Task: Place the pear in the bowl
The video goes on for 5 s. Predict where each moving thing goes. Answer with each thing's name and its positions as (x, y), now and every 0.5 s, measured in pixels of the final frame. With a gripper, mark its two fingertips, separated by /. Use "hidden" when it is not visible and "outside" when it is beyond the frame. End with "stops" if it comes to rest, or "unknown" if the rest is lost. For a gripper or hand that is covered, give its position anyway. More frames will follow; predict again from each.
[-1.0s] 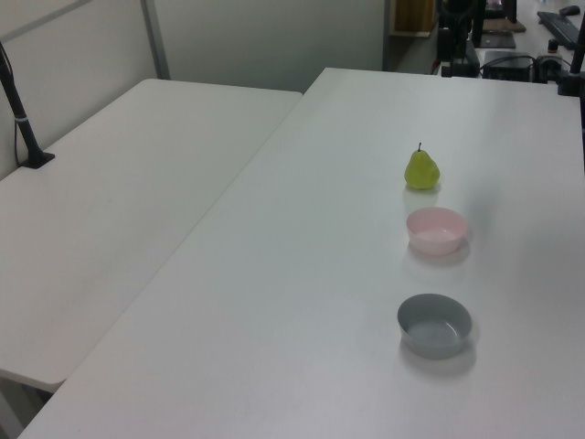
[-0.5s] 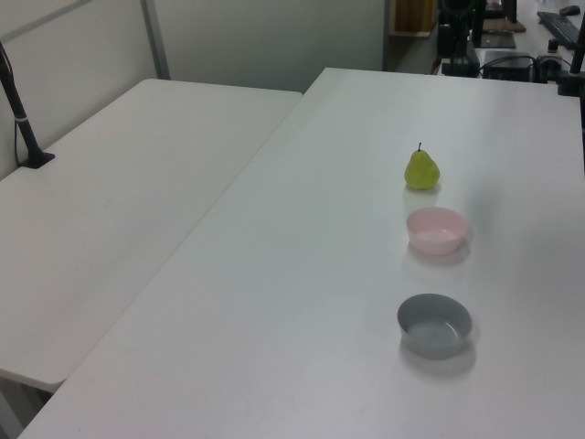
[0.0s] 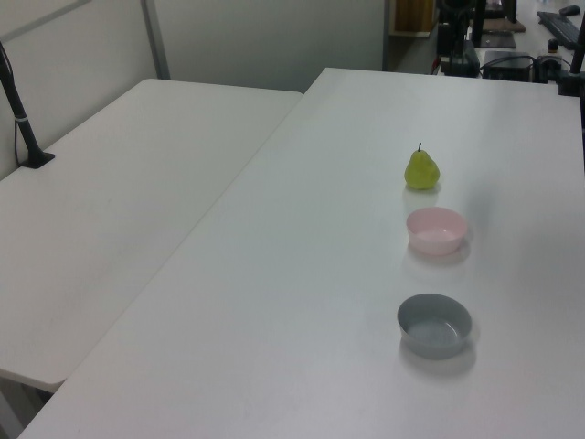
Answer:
green pear: (421, 171) (421, 171) (421, 171) (421, 171) (421, 170) (421, 167) (423, 138) (426, 105) (416, 125) (417, 144) (427, 166)
gripper: (458, 54)/(446, 72) (446, 81)/(438, 99) (429, 122)/(425, 142) (426, 151)/(424, 171) (426, 164)/(426, 185) (426, 168)/(426, 184) (425, 141)/(425, 157) (431, 103)/(430, 119) (418, 126)/(421, 141) (418, 143)/(424, 159) (430, 165)/(438, 181)

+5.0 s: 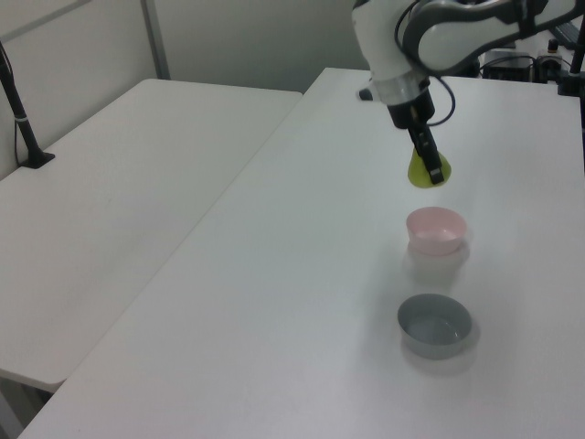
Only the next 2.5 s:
green pear: (428, 167) (430, 199) (433, 214) (416, 219) stops
pink bowl: (436, 230) (436, 230) (435, 230) (421, 228) stops
gripper: (430, 167)/(438, 183) (432, 196)/(440, 213) (435, 211)/(444, 228) (432, 206)/(443, 229) (428, 192)/(438, 215) (431, 122)/(437, 143)

